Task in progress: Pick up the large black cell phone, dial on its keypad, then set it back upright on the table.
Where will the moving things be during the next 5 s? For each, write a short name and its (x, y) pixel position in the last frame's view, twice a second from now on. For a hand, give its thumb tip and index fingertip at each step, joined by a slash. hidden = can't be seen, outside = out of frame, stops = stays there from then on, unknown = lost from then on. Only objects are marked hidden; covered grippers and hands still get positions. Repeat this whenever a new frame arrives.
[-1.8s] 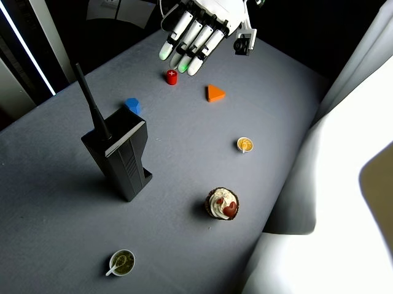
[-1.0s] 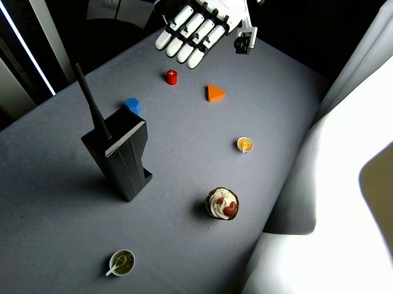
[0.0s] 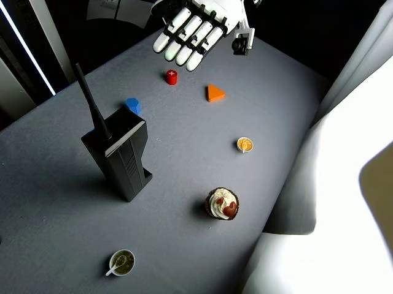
left robot hand: outside (0, 119)/(29, 217) (6, 98)/(58, 195) (26, 118)/(73, 211) (45, 127)/(90, 215) (58, 123)/(106, 208) (71, 119)/(122, 201) (78, 116)/(134, 198) (77, 114)/(137, 199) (85, 117)/(141, 195) (100, 122)/(146, 187)

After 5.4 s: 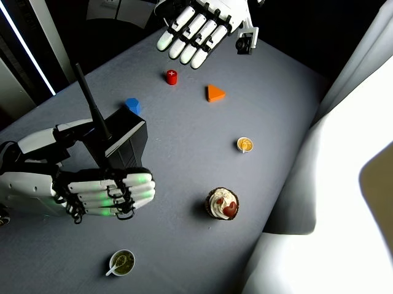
large black cell phone: (120, 150) (117, 145) (116, 146) (110, 136) (106, 127) (103, 121) (104, 113) (105, 108) (107, 104) stops
left robot hand: (107, 124)/(152, 176) (109, 121)/(142, 138) (107, 121)/(143, 135) (96, 109)/(141, 123) (90, 97)/(140, 112) (88, 88)/(139, 103) (88, 80)/(141, 93) (89, 76)/(142, 86) (93, 73)/(145, 82) stops
right robot hand: (179, 54)/(159, 50) (180, 55)/(159, 51) (180, 55)/(159, 51) (185, 60)/(157, 49) (194, 68)/(152, 41) (196, 59)/(150, 35) (194, 55)/(148, 32) (170, 67)/(118, 42) (185, 91)/(142, 84) (186, 105)/(145, 114) (184, 109)/(144, 118)

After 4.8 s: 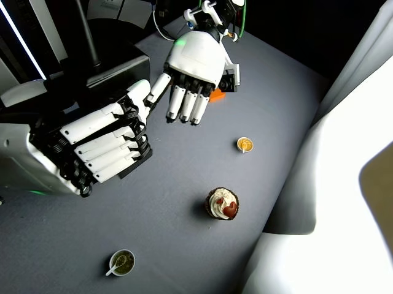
large black cell phone: (109, 104) (109, 105) (109, 105) (108, 106) (109, 113) (112, 126) (116, 137) (129, 146) (138, 145) (147, 144) (148, 148)
left robot hand: (95, 72)/(147, 81) (95, 72)/(148, 82) (95, 72)/(148, 82) (94, 73)/(147, 83) (96, 82)/(147, 93) (100, 97)/(148, 110) (106, 111)/(150, 126) (120, 121)/(160, 135) (130, 120)/(168, 134) (139, 120)/(176, 133) (141, 123)/(177, 137)
right robot hand: (181, 111)/(139, 118) (190, 105)/(157, 116) (195, 102)/(169, 117) (185, 112)/(152, 130) (176, 106)/(142, 122) (169, 90)/(138, 100) (162, 68)/(140, 82) (158, 31)/(166, 80) (158, 24)/(171, 89) (157, 16)/(176, 99) (156, 15)/(176, 101)

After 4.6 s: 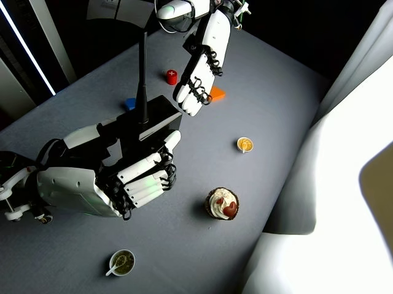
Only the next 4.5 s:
large black cell phone: (149, 144) (148, 149) (148, 154) (147, 158) (147, 156) (146, 156) (145, 158) (144, 160) (141, 158) (137, 152)
left robot hand: (141, 119)/(178, 132) (141, 124)/(177, 139) (141, 129)/(176, 145) (141, 132)/(176, 150) (140, 131)/(175, 148) (139, 130)/(175, 149) (137, 132)/(177, 156) (134, 133)/(178, 163) (121, 128)/(178, 177) (90, 113)/(175, 202)
right robot hand: (157, 15)/(177, 100) (156, 15)/(176, 101) (155, 16)/(175, 101) (153, 16)/(173, 101) (151, 17)/(170, 101) (150, 18)/(167, 101) (149, 19)/(166, 101) stops

